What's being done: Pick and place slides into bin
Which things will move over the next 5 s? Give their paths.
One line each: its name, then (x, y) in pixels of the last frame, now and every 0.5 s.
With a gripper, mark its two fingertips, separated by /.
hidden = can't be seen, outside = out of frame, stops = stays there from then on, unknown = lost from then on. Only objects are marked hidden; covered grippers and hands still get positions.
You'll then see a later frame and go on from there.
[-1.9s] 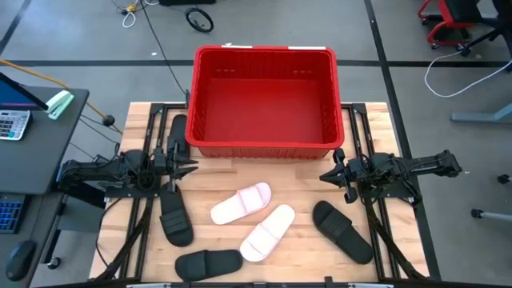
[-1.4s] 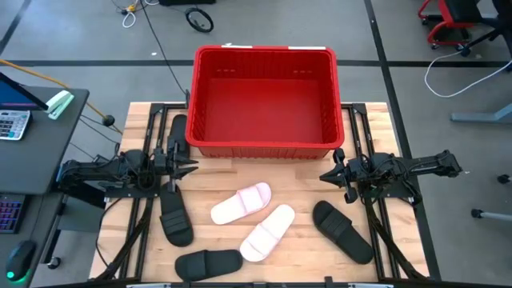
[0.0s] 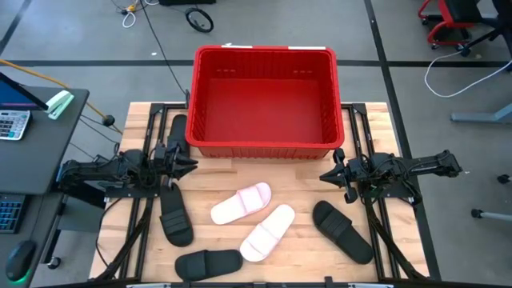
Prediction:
black slide sandal: (178, 139) (178, 139) (178, 139) (178, 139) (178, 139) (178, 139) (178, 139) (178, 138) (180, 143) (183, 152) (197, 179)
robot's left gripper: (198, 162)/(197, 166) (178, 141)/(178, 144) (172, 155)/(173, 158) (173, 157)/(175, 160) (179, 157)/(181, 159) (175, 166)/(181, 172) (176, 160)/(183, 166) (177, 161)/(182, 167) (181, 164)/(182, 165) (192, 171)/(192, 171) (196, 201)/(197, 201)
robot's right gripper: (320, 179)/(319, 177) (320, 179)/(319, 177) (320, 178)/(319, 177) (322, 175)/(322, 173) stops

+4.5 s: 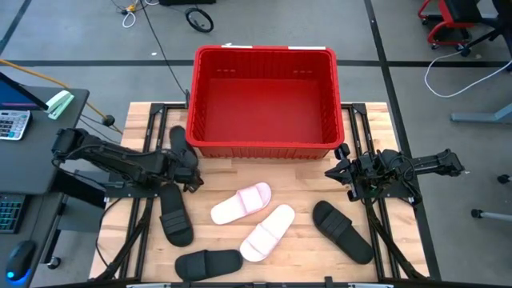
black slide sandal: (183, 152) (197, 179) (205, 169) (203, 105) (212, 84) (218, 102) (219, 114) stops
robot's left gripper: (192, 171)/(192, 171) (196, 201)/(197, 201) (193, 208)/(193, 209) (197, 133)/(197, 133) (215, 106)/(215, 107) (224, 111)/(224, 112) (220, 124)/(220, 125) (217, 118)/(219, 126) (220, 112)/(222, 122) (229, 162)/(229, 172) (228, 192)/(229, 203)
robot's right gripper: (325, 174)/(324, 172) (325, 174)/(324, 173) (325, 174)/(324, 173) (325, 174)/(324, 173) (325, 174)/(324, 173) (325, 174)/(324, 173) (324, 175)/(324, 173) (324, 175)/(324, 173) (324, 175)/(324, 173) (322, 177)/(321, 175) (320, 184)/(319, 182)

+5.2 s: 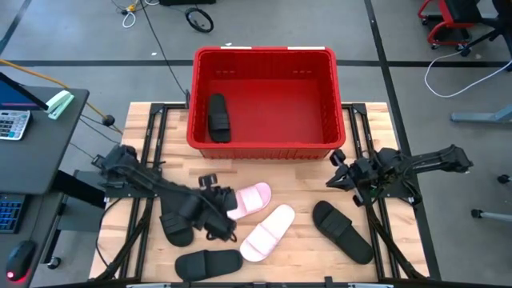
robot's left gripper: (223, 197)/(225, 207) (227, 218)/(231, 227) (238, 206)/(242, 216) (242, 199)/(246, 208) stops
robot's right gripper: (326, 185)/(325, 183) (318, 194)/(317, 193) (338, 231)/(337, 229) (346, 241)/(346, 239) (341, 238)/(340, 232) (340, 238)/(340, 231) (332, 241)/(329, 234) (325, 215)/(322, 208) (322, 218)/(318, 212) (322, 220)/(318, 214) (329, 229)/(326, 224)

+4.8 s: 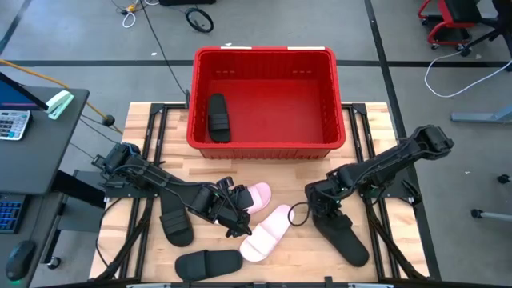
black slide sandal: (340, 233) (343, 236) (345, 239) (343, 242) (329, 235) (301, 213) (299, 213) (299, 213) (300, 213) (300, 213) (299, 204)
robot's left gripper: (244, 200)/(248, 209) (244, 200)/(248, 209) (244, 201)/(248, 210) (244, 201)/(248, 210) (249, 202)/(252, 212) (264, 200)/(266, 211) (276, 182)/(279, 195) (282, 184)/(285, 199) (288, 188)/(291, 202) (292, 187)/(295, 200) (293, 194)/(293, 197)
robot's right gripper: (326, 226)/(323, 220) (328, 229)/(324, 224) (330, 232)/(326, 227) (336, 238)/(335, 238) (319, 234)/(319, 234) (303, 211)/(303, 211) (299, 210)/(299, 210) stops

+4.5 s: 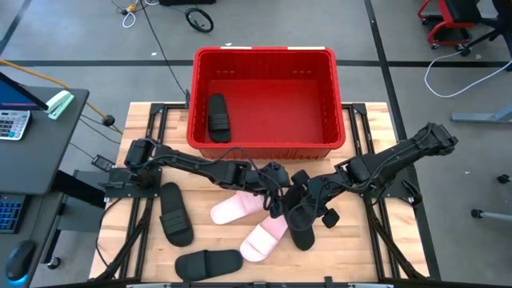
black slide sandal: (300, 213) (299, 204) (298, 196) (287, 142) (279, 102) (267, 106) (257, 110) (254, 112) (252, 114) stops
robot's left gripper: (292, 187)/(295, 200) (293, 194)/(293, 197) (291, 192)/(292, 195) (263, 120)/(264, 122) (260, 82)/(262, 83) (254, 82)/(256, 82) (237, 94)/(239, 95) (239, 88)/(241, 90) (243, 74)/(251, 82) (269, 71)/(275, 82) (275, 161)/(278, 173)
robot's right gripper: (298, 211)/(298, 211) (298, 211)/(298, 211) (316, 210)/(316, 210) (317, 225)/(317, 225) (307, 223)/(307, 223) (307, 223)/(307, 223) (308, 222)/(308, 222) (308, 222)/(308, 221) (306, 218)/(305, 218) (296, 223)/(296, 223) (296, 226)/(296, 225)

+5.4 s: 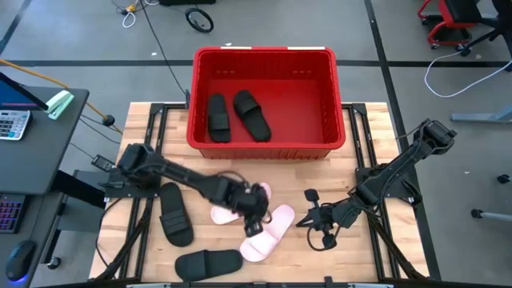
pink slide sandal: (241, 203) (241, 203) (243, 202) (251, 201) (266, 169) (277, 92) (274, 102) (273, 118) (274, 129) (280, 135) (284, 139)
robot's left gripper: (257, 209)/(260, 218) (241, 201)/(250, 210) (248, 203)/(256, 211) (263, 211)/(264, 211) (279, 181)/(279, 181) (290, 103)/(290, 103) (287, 109)/(287, 110) (284, 134)/(284, 134) (282, 137)/(283, 139) (283, 133)/(286, 141) (283, 126)/(287, 132)

